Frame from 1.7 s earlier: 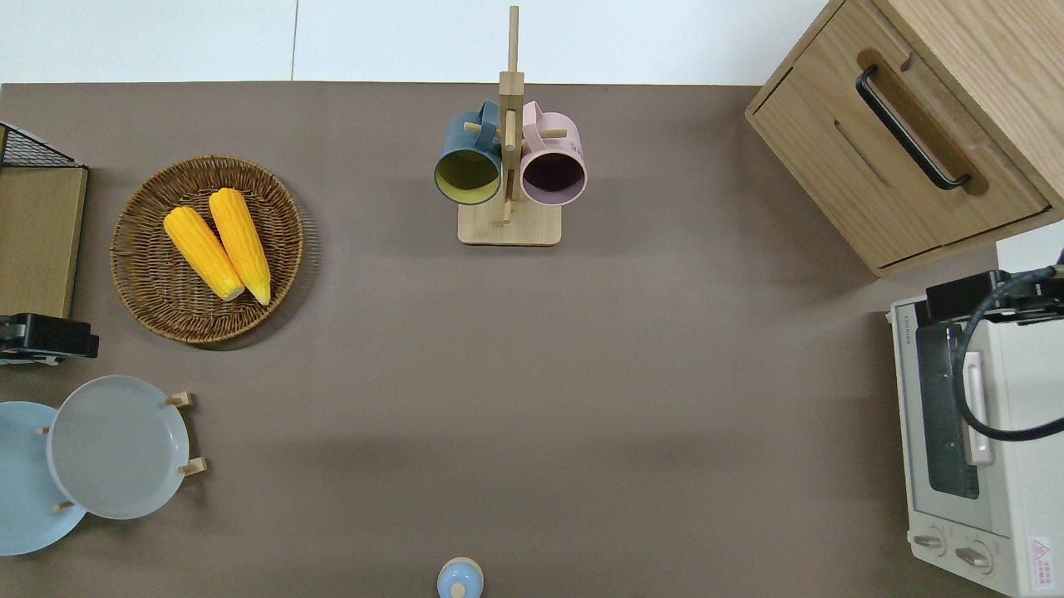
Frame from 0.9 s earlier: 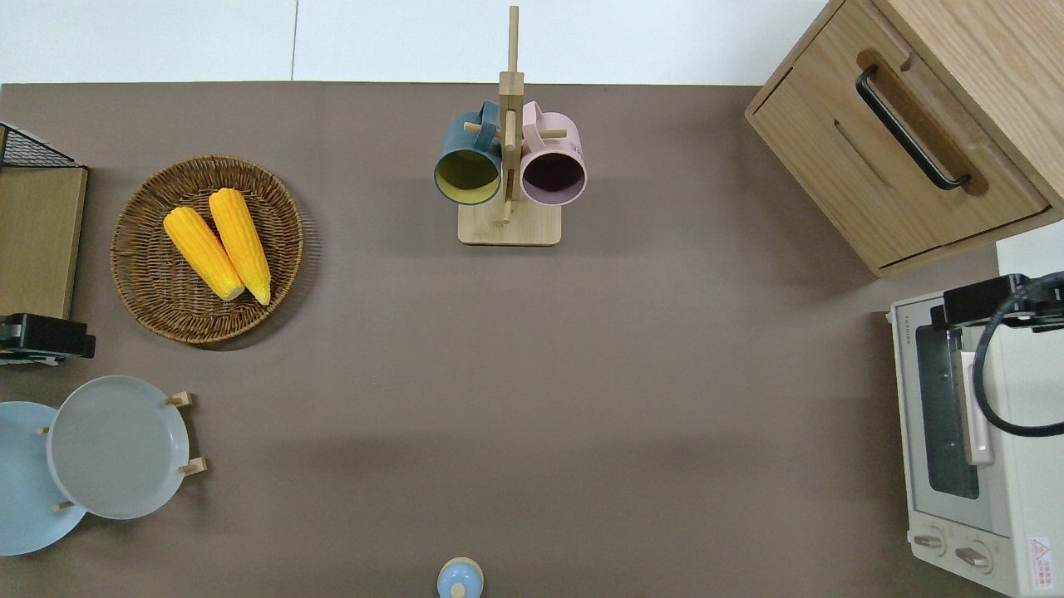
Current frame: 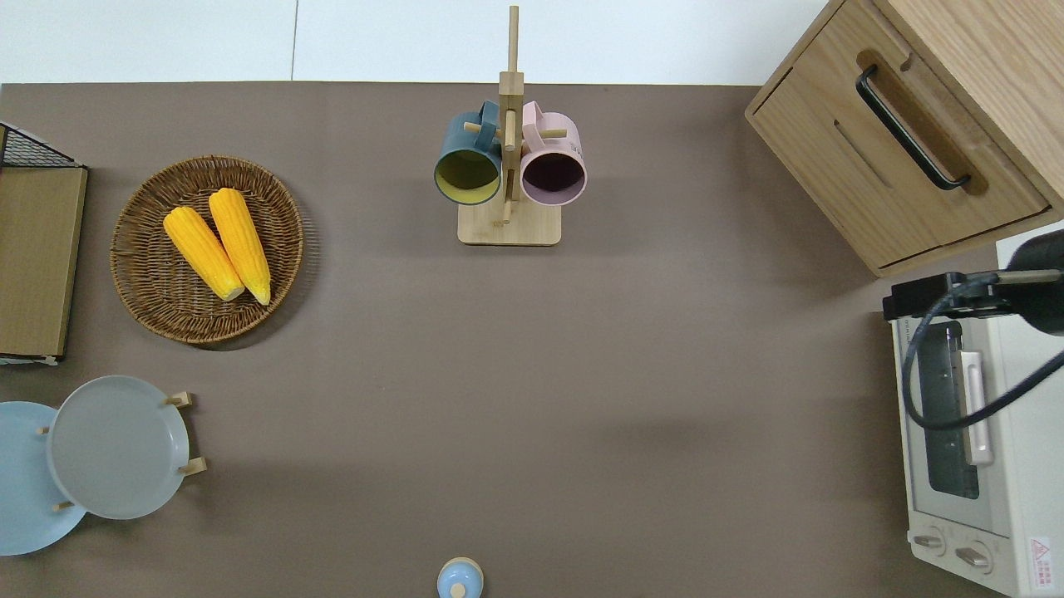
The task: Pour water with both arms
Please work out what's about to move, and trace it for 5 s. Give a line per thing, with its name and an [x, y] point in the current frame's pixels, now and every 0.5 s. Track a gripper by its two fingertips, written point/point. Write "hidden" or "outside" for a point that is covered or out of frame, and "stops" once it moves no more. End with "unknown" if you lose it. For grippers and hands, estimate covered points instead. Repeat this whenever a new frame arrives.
pink mug: [552, 159] [552, 159] [552, 159] [552, 159] [552, 159] [553, 156] [555, 149] [555, 149] [559, 147] [565, 144] [579, 138]
right gripper: [883, 302]/[885, 316] [722, 302]/[726, 316] [650, 287]/[657, 299] [587, 251]/[601, 261] [562, 204]/[582, 211] [564, 183]/[585, 190] [568, 173]/[583, 181] [569, 173]/[582, 181] [572, 170]/[585, 178] [579, 167]/[593, 175] [595, 162]/[608, 170]

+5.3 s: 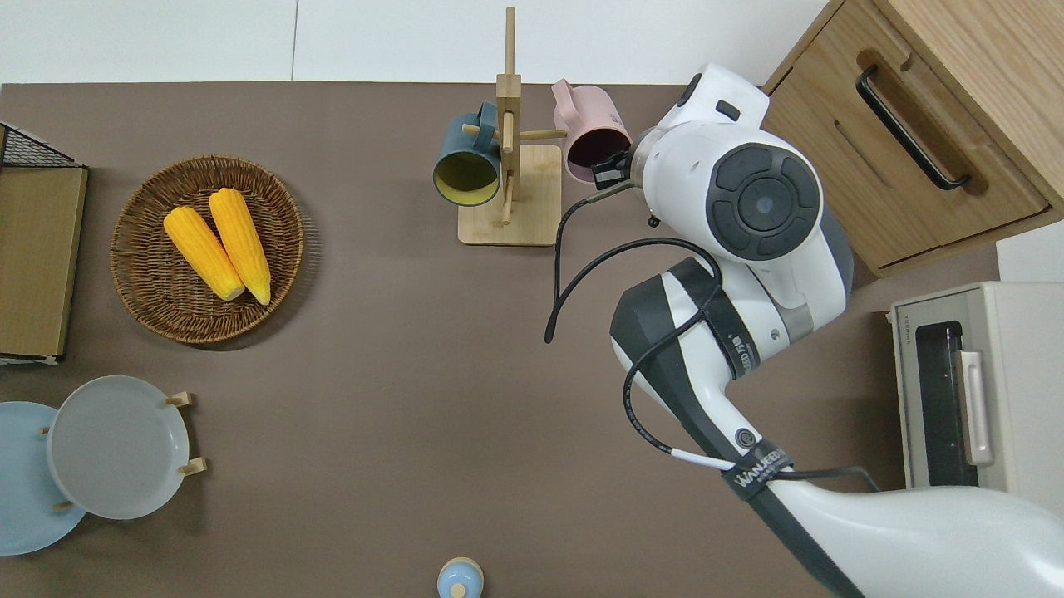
pink mug: [592, 131] [650, 154] [667, 219] [633, 275] [588, 305] [488, 342] [398, 356] [378, 359] [361, 361] [362, 356] [366, 354]
white and clear water bottle: hidden hidden hidden [2, 311] [6, 313] [45, 334] [99, 353] [116, 369] [135, 385] [163, 394] [218, 405]
left gripper: outside outside outside outside outside [81, 324]/[86, 360] [155, 356]/[158, 389] [170, 374]/[172, 406] [187, 390]/[188, 422] [214, 402]/[213, 432] [266, 415]/[261, 444]
right gripper: [609, 156]/[622, 164] [669, 177]/[682, 185] [685, 237]/[698, 243] [650, 289]/[665, 293] [604, 316]/[619, 319] [500, 349]/[514, 354] [406, 362]/[421, 369] [386, 364]/[401, 371] [369, 364]/[384, 372] [369, 350]/[388, 370] [371, 316]/[396, 339]

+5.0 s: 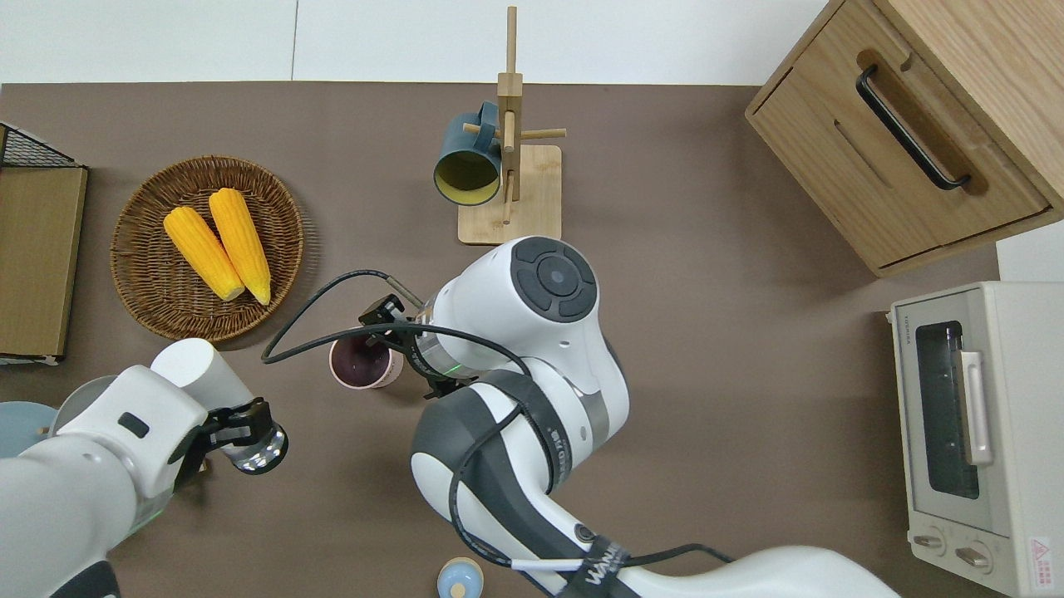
white and clear water bottle: [218, 405] [279, 431] [310, 444] [327, 449] [341, 454] [342, 454] [340, 450] [337, 446] [335, 442] [328, 436] [325, 421]
left gripper: [266, 415]/[261, 444] [326, 445]/[320, 468] [356, 458]/[349, 477] [371, 461]/[364, 478] [384, 463]/[374, 478] [384, 459]/[374, 474] [381, 450]/[371, 465] [377, 446]/[368, 461] [374, 442]/[366, 457] [368, 439]/[361, 455] [367, 424]/[361, 442]
right gripper: [371, 316]/[396, 339] [541, 284]/[543, 314] [667, 274]/[663, 301] [770, 274]/[770, 295] [860, 284]/[864, 301] [887, 298]/[891, 314] [892, 306]/[895, 323] [878, 308]/[881, 325] [857, 312]/[861, 327] stops

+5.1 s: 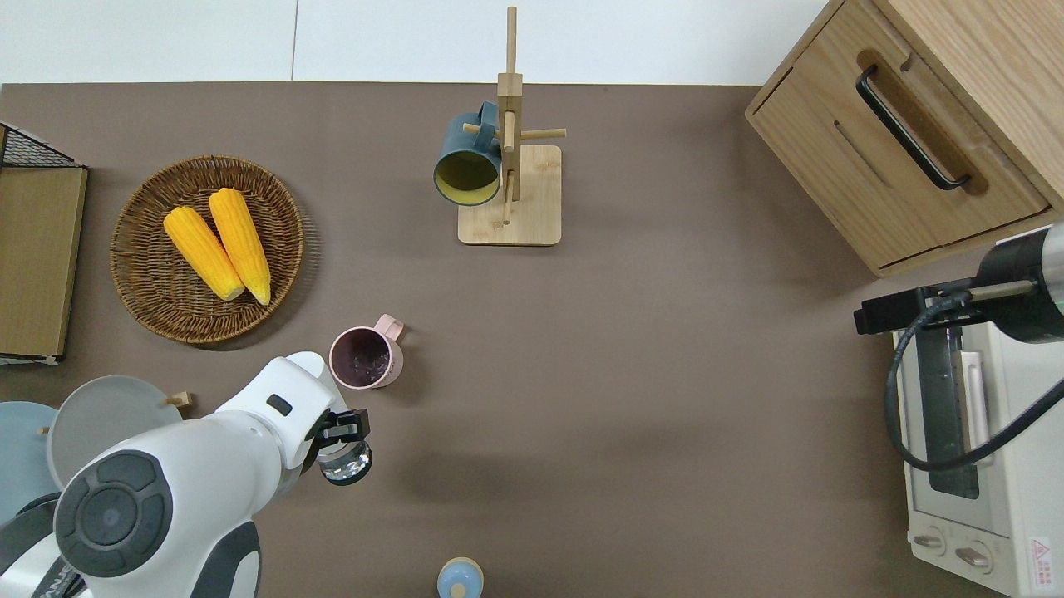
white and clear water bottle: [324, 419] [318, 411] [299, 397] [198, 336] [145, 315] [98, 291] [52, 266] [6, 241] hidden hidden hidden
left gripper: [367, 422]/[361, 440] [360, 416]/[355, 436] [341, 402]/[338, 424] [239, 340]/[242, 364] [196, 318]/[200, 344] outside outside outside outside outside outside

